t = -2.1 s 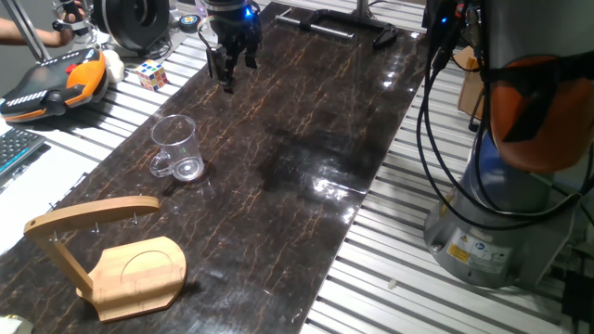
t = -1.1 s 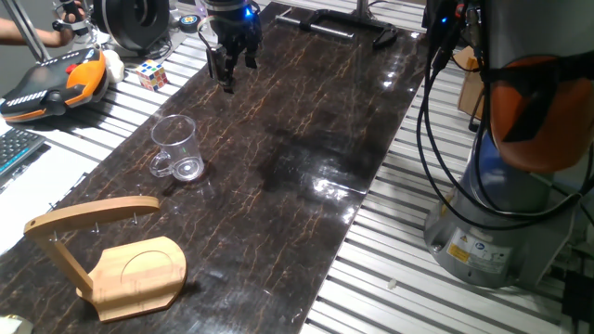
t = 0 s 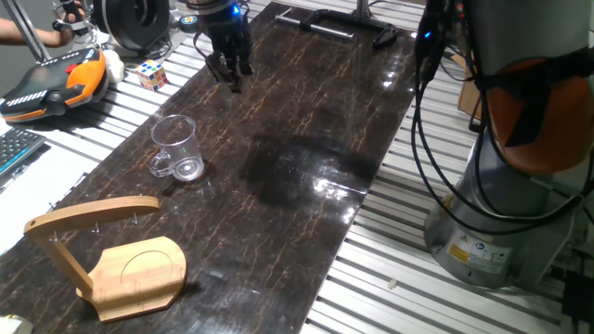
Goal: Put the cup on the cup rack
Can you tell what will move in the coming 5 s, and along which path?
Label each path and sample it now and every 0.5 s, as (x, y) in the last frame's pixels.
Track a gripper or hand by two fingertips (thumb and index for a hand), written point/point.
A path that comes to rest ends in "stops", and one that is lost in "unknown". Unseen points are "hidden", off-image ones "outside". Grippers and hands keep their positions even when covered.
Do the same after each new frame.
human hand on the left: (73, 18)/(82, 8) (73, 18)/(82, 8) (73, 17)/(82, 8) (68, 13)/(79, 6) (60, 6)/(72, 2) outside outside outside outside outside outside
gripper: (238, 90)/(247, 75) (242, 85)/(244, 82) (243, 83)/(243, 83) (243, 83)/(243, 83) (242, 84)/(242, 84) (243, 84)/(243, 84) (239, 85)/(239, 85) (228, 95)/(232, 93) (229, 95)/(229, 95) (230, 95)/(230, 95) (222, 98)/(222, 98)

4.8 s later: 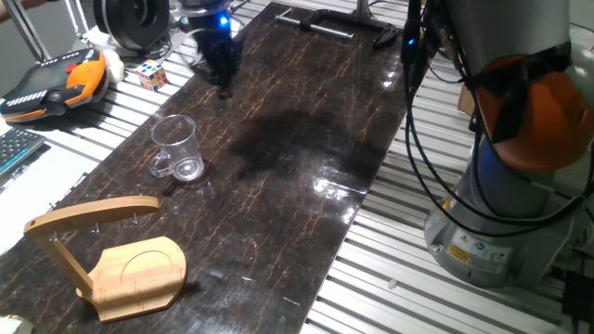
clear plastic cup: (177, 149) (177, 149) (177, 149) (177, 149) (177, 149) (177, 150) (176, 150) (170, 155) (159, 170) (154, 175) (156, 175)
gripper: (226, 96)/(226, 96) (201, 111)/(201, 111) (184, 113)/(197, 105) (176, 117)/(189, 107) (178, 122)/(190, 112) (177, 124)/(187, 115) (181, 123)/(183, 122) (174, 128)/(175, 128) (168, 146)/(169, 146) stops

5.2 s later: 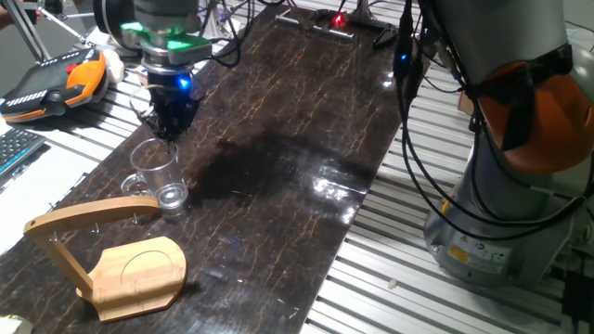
wooden cup rack: (115, 260) (115, 260) (115, 260) (115, 260) (115, 260) (115, 260) (115, 260) (116, 258) (121, 247) (126, 236) (127, 234)
gripper: (170, 148)/(171, 148) (170, 150)/(172, 150) (165, 147)/(178, 139) (165, 139)/(179, 133) (167, 137)/(181, 130) (175, 136)/(187, 128) (179, 135)/(191, 125) stops

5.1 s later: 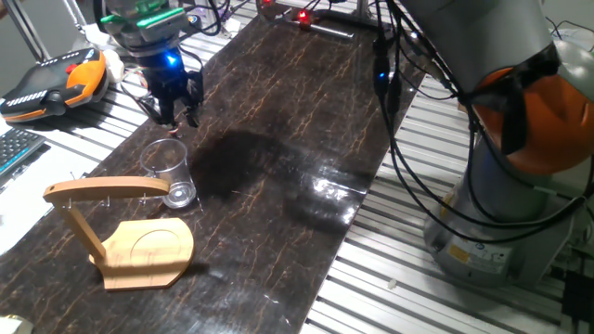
clear plastic cup: (168, 174) (168, 174) (168, 174) (168, 174) (168, 174) (168, 174) (168, 174) (174, 167) (190, 153) (205, 146) (213, 141)
gripper: (178, 135)/(192, 126) (177, 135)/(192, 126) (177, 135)/(192, 126) (163, 145)/(180, 136) (156, 157)/(174, 149) (160, 147)/(177, 138) (169, 145)/(184, 137) (178, 147)/(182, 144) (194, 127)/(195, 126) (213, 120)/(214, 119) (226, 119)/(227, 118)

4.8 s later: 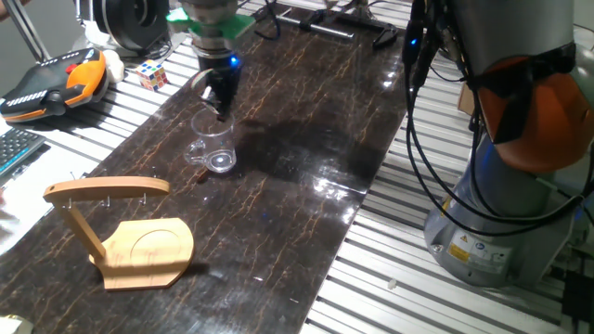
clear plastic cup: (213, 141) (212, 142) (211, 142) (210, 143) (213, 142) (214, 140) (214, 140) (214, 140) (209, 143) (196, 152) (184, 160)
wooden cup rack: (127, 234) (130, 229) (137, 222) (155, 206) stops
human hand on the right: outside outside (107, 223)/(104, 237) (124, 205)/(122, 218) outside outside outside outside outside outside outside
gripper: (222, 118)/(223, 118) (221, 121)/(225, 117) (219, 117)/(223, 114) (216, 116)/(221, 112) (215, 116)/(222, 110) (187, 122)/(201, 114) (185, 127)/(199, 119) (190, 130)/(200, 124) (195, 134)/(198, 132) (183, 136)/(186, 135) (167, 141)/(168, 140)

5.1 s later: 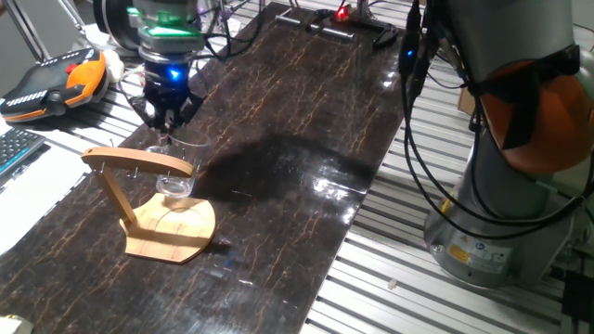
clear plastic cup: (181, 161) (179, 163) (177, 165) (175, 165) (174, 164) (174, 162) (171, 162) (168, 157) (167, 154) stops
gripper: (166, 141)/(167, 141) (165, 141)/(166, 141) (164, 141)/(166, 141) (164, 141)/(166, 141) (164, 141)/(166, 141) (164, 140)/(166, 140) (163, 140)/(165, 140) (158, 136)/(160, 137) (160, 127)/(161, 128) stops

